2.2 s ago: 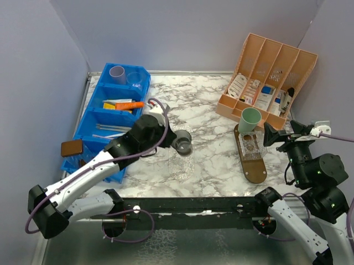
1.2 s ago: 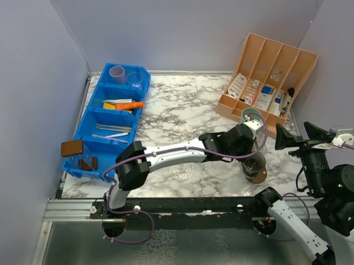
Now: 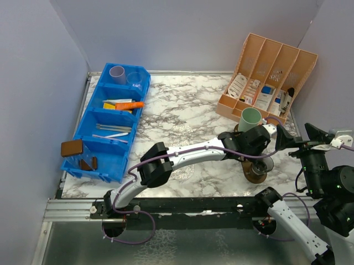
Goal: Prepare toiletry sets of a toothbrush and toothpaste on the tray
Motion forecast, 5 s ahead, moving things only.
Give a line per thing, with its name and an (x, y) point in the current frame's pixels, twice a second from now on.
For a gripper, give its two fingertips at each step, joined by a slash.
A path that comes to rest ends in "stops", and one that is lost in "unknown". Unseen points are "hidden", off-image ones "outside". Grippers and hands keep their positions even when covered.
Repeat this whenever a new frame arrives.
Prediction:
robot's left gripper: (258, 156)/(259, 156) (257, 152)/(263, 157) (228, 142)/(239, 153) (151, 134)/(171, 137) (112, 130)/(125, 123) (116, 124)/(122, 118) (113, 101)/(121, 92) (126, 102)/(133, 92) (129, 103)/(133, 94) (128, 103)/(133, 95) (127, 107)/(133, 98)
robot's right gripper: (278, 123)/(305, 121) (278, 124)/(304, 122) (286, 125)/(312, 125) (266, 124)/(290, 122) (253, 124)/(276, 121) (253, 126)/(275, 124) (252, 127)/(275, 124) (254, 127)/(277, 124) stops

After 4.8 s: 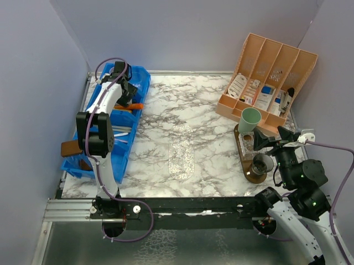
orange toothpaste tube: (128, 107) (128, 107) (127, 103) (126, 89) (152, 93) (193, 115) (201, 131) (202, 134) (215, 133) (251, 127) (256, 126)
robot's left gripper: (127, 105)/(133, 96) (128, 109)/(133, 101) (130, 110)/(132, 107) (124, 92)/(126, 88) (158, 76)/(161, 76) (196, 120)/(197, 123) (204, 135)/(205, 139) (203, 138)/(204, 142) (198, 122)/(204, 139) (167, 102)/(185, 116) (164, 100)/(184, 113)
robot's right gripper: (255, 127)/(278, 125) (256, 127)/(279, 125) (256, 127)/(279, 125) (255, 127)/(278, 125) (246, 121)/(268, 116) (207, 127)/(218, 113) (205, 127)/(207, 122) (205, 128)/(206, 127) (217, 128)/(218, 127) (257, 119)/(258, 119) (257, 119)/(258, 119)

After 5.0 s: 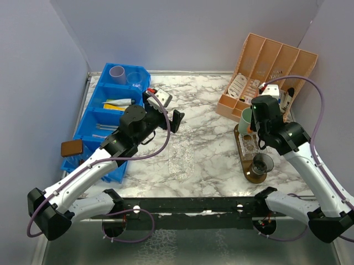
orange toothpaste tube: (256, 126) (262, 129) (262, 130) (262, 131) (261, 131) (261, 132) (260, 133) stops
robot's right gripper: (257, 119)/(258, 119) (264, 123)/(265, 123) (266, 125)/(267, 126) (264, 125)/(266, 125) (264, 124)/(265, 124) (264, 126)/(265, 126) (263, 126)/(264, 127) (261, 127)/(262, 128) (260, 128)/(261, 129) (259, 127)/(262, 128) (253, 123)/(267, 126)

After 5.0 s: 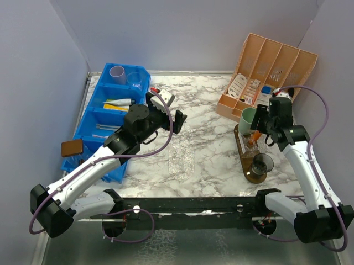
white toothpaste tube: (119, 102) (119, 102) (119, 102) (119, 102) (119, 102) hidden hidden hidden (121, 92) (129, 94) (140, 101)
robot's left gripper: (168, 103)/(187, 115) (158, 99)/(178, 109) (119, 92)/(135, 85) (120, 101)/(129, 91) (124, 108)/(129, 97) (128, 108)/(130, 101) (124, 103)/(126, 97) (120, 99)/(123, 93) (116, 100)/(120, 95) (125, 102)/(129, 98) (140, 121)/(142, 117)
robot's right gripper: (254, 123)/(267, 126) (234, 127)/(246, 124) (235, 136)/(250, 128) (237, 136)/(253, 128) (238, 135)/(254, 128) (238, 135)/(254, 128) (239, 134)/(255, 128) (238, 134)/(254, 128) (236, 133)/(252, 128) (224, 131)/(237, 125) (201, 133)/(208, 127)

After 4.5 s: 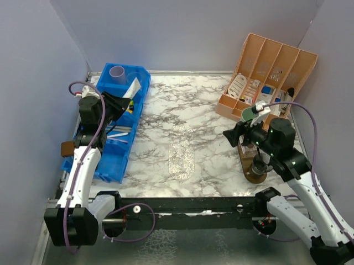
white toothpaste tube: (129, 94) (140, 101) (151, 108) (160, 114) (167, 121) (199, 126) (248, 134) (265, 137) (265, 138) stops
robot's left gripper: (126, 103)/(129, 99) (141, 121)/(143, 117) (145, 122)/(146, 119) (150, 126)/(150, 123) (151, 129)/(151, 126) (139, 131)/(150, 124) (140, 100)/(152, 95) (141, 88)/(155, 85) (138, 90)/(153, 89) stops
robot's right gripper: (224, 131)/(237, 125) (200, 133)/(208, 127) (178, 118)/(183, 116) (169, 105)/(171, 105) (173, 112)/(173, 112) (209, 122)/(209, 122) (255, 129)/(255, 129) (271, 132)/(272, 132) (271, 133)/(272, 133) (267, 132)/(268, 132) (266, 133)/(267, 133)

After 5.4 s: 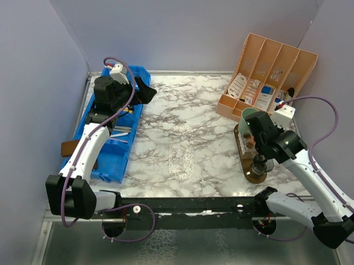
robot's left gripper: (140, 90)/(156, 90) (141, 90)/(156, 90) (142, 90)/(158, 91) (142, 90)/(158, 91) (143, 91)/(159, 91) (144, 91)/(159, 92) (145, 91)/(160, 92) (144, 91)/(159, 92) (132, 96)/(150, 97) (122, 109)/(142, 107) (119, 110)/(139, 107)
robot's right gripper: (266, 134)/(267, 135) (264, 136)/(265, 137) (264, 138)/(265, 138) (264, 135)/(265, 136) (264, 135)/(267, 137) (263, 134)/(269, 138) (263, 131)/(274, 136) (252, 117)/(269, 118) (224, 114)/(242, 109) (229, 120)/(248, 114) (228, 126)/(246, 117)

